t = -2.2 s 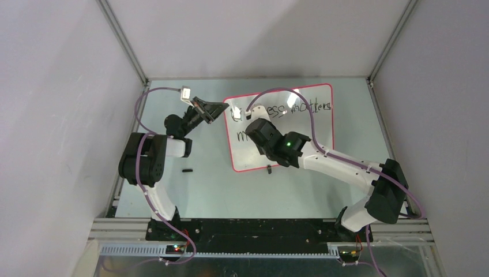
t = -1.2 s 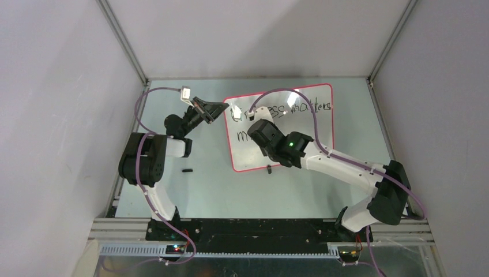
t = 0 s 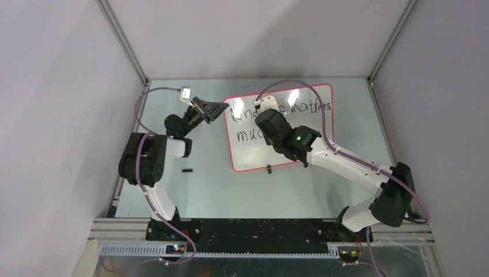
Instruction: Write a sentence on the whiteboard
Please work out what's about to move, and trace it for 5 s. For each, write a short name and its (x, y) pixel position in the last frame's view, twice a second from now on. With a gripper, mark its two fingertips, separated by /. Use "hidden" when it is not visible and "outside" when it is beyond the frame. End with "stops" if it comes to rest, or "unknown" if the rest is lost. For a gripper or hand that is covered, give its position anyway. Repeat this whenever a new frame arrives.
robot's right gripper: (271, 130)/(272, 129) (270, 131)/(272, 130) (271, 132)/(272, 131) (271, 140)/(272, 139) (271, 143)/(272, 142) (271, 142)/(273, 141) (271, 137)/(273, 137) (272, 137)/(273, 136) (273, 136)/(275, 135) (274, 140)/(276, 139) (275, 142)/(277, 142)

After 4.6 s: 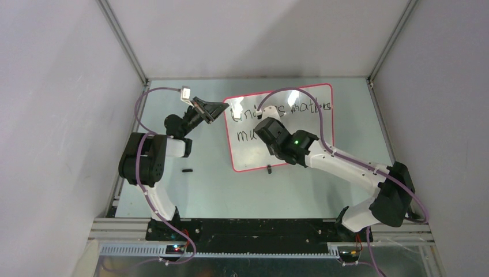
white marker pen: hidden hidden hidden (307, 140) (312, 143) (317, 146) (315, 148) (314, 148) (303, 151) (277, 155) (262, 155)
black marker cap: (187, 171) (187, 171) (187, 171) (187, 171) (187, 171) (187, 171) (187, 171) (187, 168) (195, 158) (209, 146) (209, 142)
robot's left gripper: (228, 104)/(228, 104) (228, 104)/(228, 104) (225, 105)/(229, 108) (204, 114)/(216, 111) (171, 158)/(179, 144) (169, 179)/(175, 167) (182, 178)/(185, 167) (189, 172)/(190, 168) (192, 156)/(192, 156) (218, 152)/(218, 152) (218, 143)/(218, 143)
robot's right gripper: (275, 142)/(277, 141) (276, 141)/(277, 141) (292, 143)/(293, 142) (309, 141)/(311, 141) (315, 145)/(317, 145) (318, 148)/(320, 148) (316, 150)/(318, 150) (317, 150)/(318, 149) (307, 153)/(308, 152) (283, 157)/(284, 157) (269, 163)/(270, 161)

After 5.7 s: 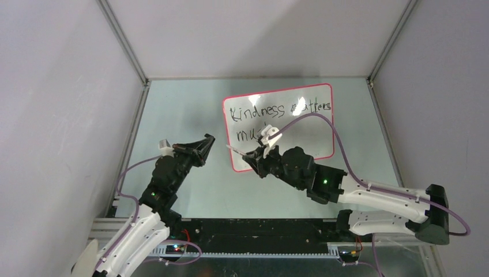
white marker pen: (241, 154) (234, 150) (232, 150) (230, 151) (230, 151) (230, 150) (230, 149) (228, 148) (225, 146) (235, 158) (269, 188)
black marker cap: (209, 137) (210, 138) (211, 138) (211, 138) (211, 138) (211, 138) (212, 138) (213, 138) (211, 138) (223, 151) (255, 186)
robot's left gripper: (212, 138)/(212, 138) (213, 140)/(213, 140) (213, 139)/(213, 139) (213, 139)/(213, 139) (214, 139)/(214, 139) (214, 139)/(214, 139) (215, 139)/(215, 139) (217, 141)/(217, 141) (214, 140)/(214, 140) (207, 149)/(204, 137) (195, 154)/(205, 144)
robot's right gripper: (244, 156)/(245, 154) (236, 152)/(237, 151) (234, 153)/(235, 152) (232, 152)/(233, 151) (232, 152)/(233, 151) (233, 151)/(234, 150) (234, 150)/(235, 149) (230, 148)/(231, 147) (222, 147)/(223, 146) (238, 145)/(239, 144) (270, 187)/(271, 187)

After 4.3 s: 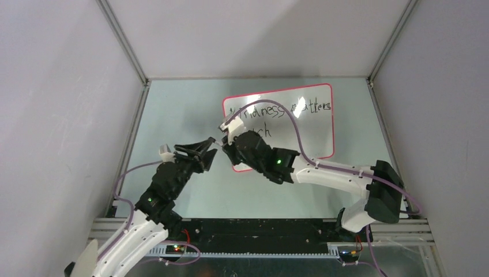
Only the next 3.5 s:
white marker pen: (225, 148) (258, 178) (275, 193) (279, 197) stops
black marker cap: (212, 140) (245, 175) (262, 189) (266, 188) stops
robot's left gripper: (215, 148)/(212, 139) (196, 153)/(202, 142) (192, 154)/(206, 146) (180, 153)/(196, 145) (159, 152)/(178, 141) (155, 148)/(174, 140) (155, 143)/(176, 137) (155, 141)/(175, 135)
robot's right gripper: (225, 147)/(226, 146) (263, 173)/(265, 173) (269, 189)/(285, 186) (308, 157)/(328, 162) (369, 147)/(384, 165) (341, 143)/(359, 152) (325, 138)/(345, 140) (325, 136)/(346, 139)

